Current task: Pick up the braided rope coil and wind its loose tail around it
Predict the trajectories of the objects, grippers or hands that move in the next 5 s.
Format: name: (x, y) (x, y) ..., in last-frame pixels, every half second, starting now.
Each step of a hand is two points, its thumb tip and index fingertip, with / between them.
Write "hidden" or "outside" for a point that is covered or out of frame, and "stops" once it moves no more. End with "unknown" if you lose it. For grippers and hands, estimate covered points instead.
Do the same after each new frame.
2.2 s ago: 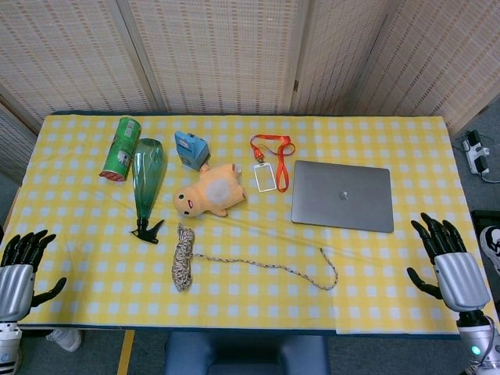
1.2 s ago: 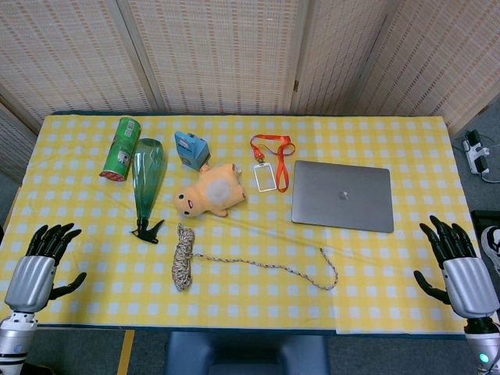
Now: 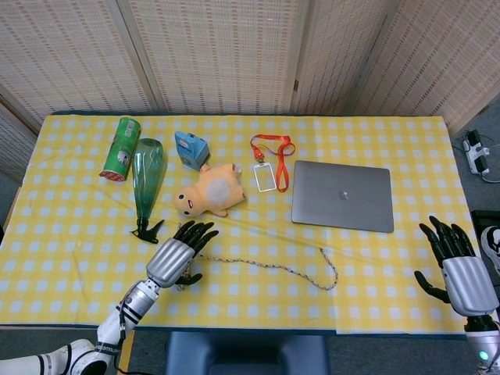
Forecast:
braided rope coil: (186, 259) (186, 259) (179, 249) (177, 253) (178, 255) (177, 257) (175, 251) (178, 247) (178, 248) stops
left robot hand: (202, 275)/(218, 232) (201, 276)/(215, 234) (170, 267)/(180, 225) (158, 272)/(165, 236) (167, 271)/(173, 243) (166, 266)/(170, 249) (167, 260)/(168, 245) (170, 255)/(171, 241) (171, 256)/(172, 241) (170, 257)/(170, 243) (169, 258)/(169, 244)
right robot hand: (416, 272)/(420, 224) (415, 273)/(419, 225) (412, 272)/(416, 224) (412, 271)/(414, 224) (414, 273)/(418, 225) (414, 273)/(417, 226) (409, 273)/(411, 226) (385, 278)/(376, 233) (348, 280)/(339, 260) (330, 282)/(323, 270) (322, 282)/(316, 273)

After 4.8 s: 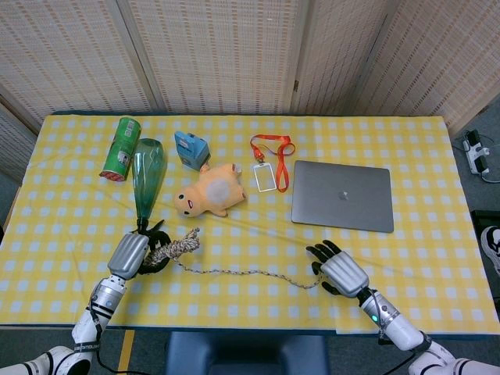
braided rope coil: (174, 250) (174, 250) (172, 248) (174, 240) (191, 240) (220, 252) (234, 257) (212, 231) (185, 196) (172, 185) (176, 196)
left robot hand: (169, 258)/(169, 244) (169, 258)/(169, 244) (166, 256)/(166, 242) (168, 248)/(167, 235) (185, 248)/(185, 234) (213, 260)/(215, 244) (223, 267)/(228, 248) (206, 245)/(205, 218) (184, 208)/(176, 185) (171, 196)/(163, 178) (176, 204)/(167, 189)
right robot hand: (323, 284)/(316, 273) (321, 280)/(316, 273) (320, 279)/(316, 275) (312, 277)/(309, 273) (277, 262)/(273, 258) (234, 233)/(229, 228) (246, 205)/(244, 200) (277, 218)/(275, 214) (281, 254)/(278, 250) (270, 278)/(265, 275) (233, 274)/(227, 271)

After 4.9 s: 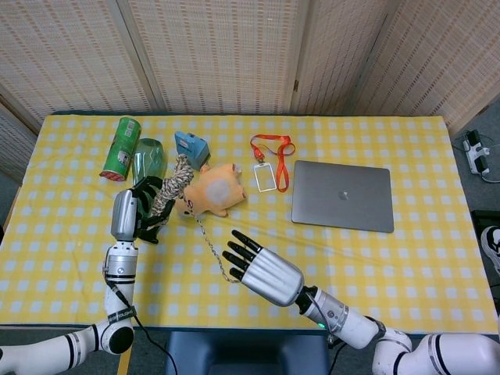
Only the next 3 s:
braided rope coil: (173, 192) (187, 213) (202, 229) (207, 235) (192, 220) (174, 200) (168, 193)
left robot hand: (173, 201)/(164, 185) (189, 219)/(181, 204) (199, 239)/(194, 220) (199, 253)/(197, 226) (185, 242)/(182, 210) (172, 215)/(164, 191) (166, 206)/(157, 185)
right robot hand: (241, 280)/(235, 277) (203, 250)/(196, 245) (215, 225)/(209, 220) (235, 208)/(232, 203) (260, 218)/(257, 213) (265, 239)/(262, 234) (269, 244)/(267, 240)

